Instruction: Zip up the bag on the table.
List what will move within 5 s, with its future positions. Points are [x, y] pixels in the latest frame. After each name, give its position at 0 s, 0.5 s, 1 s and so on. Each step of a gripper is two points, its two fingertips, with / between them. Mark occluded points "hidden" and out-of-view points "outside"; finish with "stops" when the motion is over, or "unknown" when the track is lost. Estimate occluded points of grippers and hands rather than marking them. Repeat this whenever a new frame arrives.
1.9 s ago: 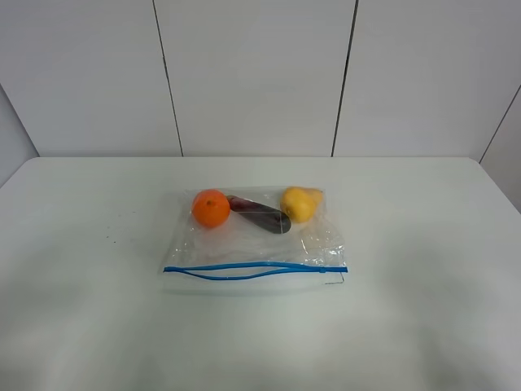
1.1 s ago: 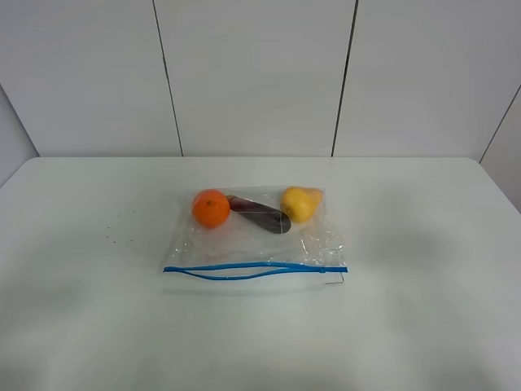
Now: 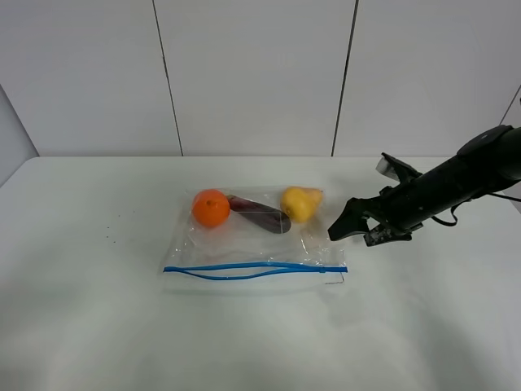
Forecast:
clear zip bag with blue zipper: [256, 233] [256, 233] [256, 232] [255, 231] [249, 222] [243, 212] [240, 206] stops
orange: [211, 208] [211, 208] [211, 207] [211, 206] [211, 200] [211, 194] stops
purple eggplant: [260, 215] [260, 215] [260, 214] [260, 214] [258, 212] [254, 212] [249, 216] stops
yellow pear: [300, 204] [300, 204] [300, 204] [300, 204] [299, 205] [296, 211] [292, 223] [291, 229] stops
left gripper: outside outside outside outside outside outside outside outside outside [16, 121]/[47, 187] [98, 103]/[124, 168]
right gripper: [331, 238]/[367, 244] [320, 247]/[344, 259] [319, 253]/[332, 261] [320, 257]/[325, 262] [309, 241]/[311, 246] [294, 222]/[296, 228] [285, 211]/[286, 217] [283, 203]/[284, 209] stops

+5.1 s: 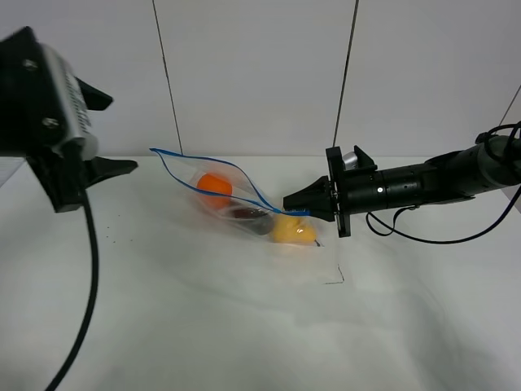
clear zip bag with blue zipper: [239, 202] [239, 202] [239, 202] [239, 202] [239, 202] [239, 202] [239, 202] [236, 202] [230, 204] stops
orange: [214, 191] hidden hidden hidden [214, 191] [214, 191] [214, 191] [211, 193] [200, 197] [196, 198] [194, 199]
purple eggplant: [247, 218] [247, 218] hidden hidden hidden hidden hidden hidden [238, 218] stops
yellow pear: [291, 229] [291, 229] [291, 229] [291, 229] [291, 229] [291, 229] [291, 228] [290, 226] [284, 226] stops
left gripper: [112, 100]/[138, 165] [237, 159]/[247, 204] [257, 176]/[263, 212] [278, 192]/[278, 219] [287, 203]/[285, 221] [284, 208]/[283, 218] [279, 209]/[279, 213] [259, 196]/[259, 200] [200, 170]/[200, 174] [158, 162]/[158, 166] [145, 160]/[145, 164]

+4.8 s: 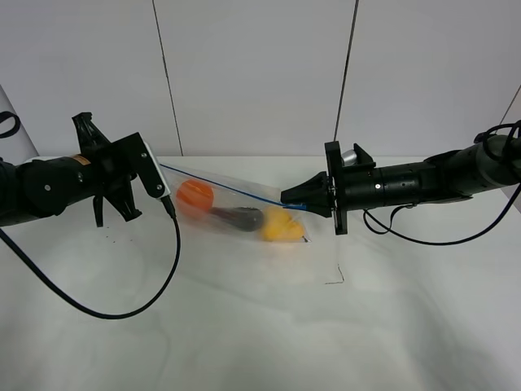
left gripper: [147, 160]/[147, 164] [143, 160]/[143, 163] [134, 160]/[136, 168] [110, 161]/[118, 178] [89, 154]/[102, 172] [103, 173]/[114, 189] [87, 203]/[56, 208] [62, 245]/[27, 247] [35, 288]/[8, 291] outside outside

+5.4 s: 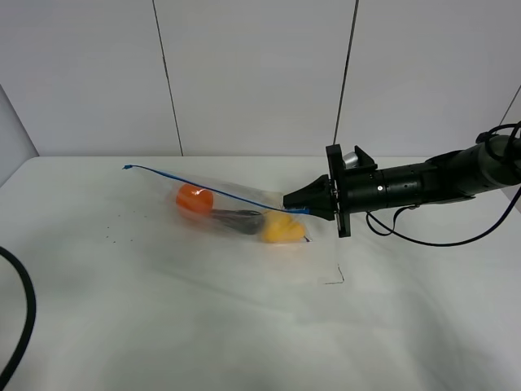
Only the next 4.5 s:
clear zip bag with blue zipper: [228, 208] [227, 210] [221, 220] [212, 251] [210, 265] stops
orange: [195, 201] [194, 203] [192, 206] [184, 220] [180, 226] stops
purple eggplant: [237, 221] [236, 221] [235, 226] [228, 238] [224, 243] stops
yellow pear: [282, 227] [282, 228] [281, 230] [277, 239] [275, 243] stops
right gripper: [283, 200]/[285, 207] [282, 196]/[287, 210] [290, 195]/[306, 223] [345, 197]/[386, 213] [395, 218]/[449, 220] [436, 269]/[490, 269] [494, 370]/[519, 370] [513, 345]/[519, 347] outside outside

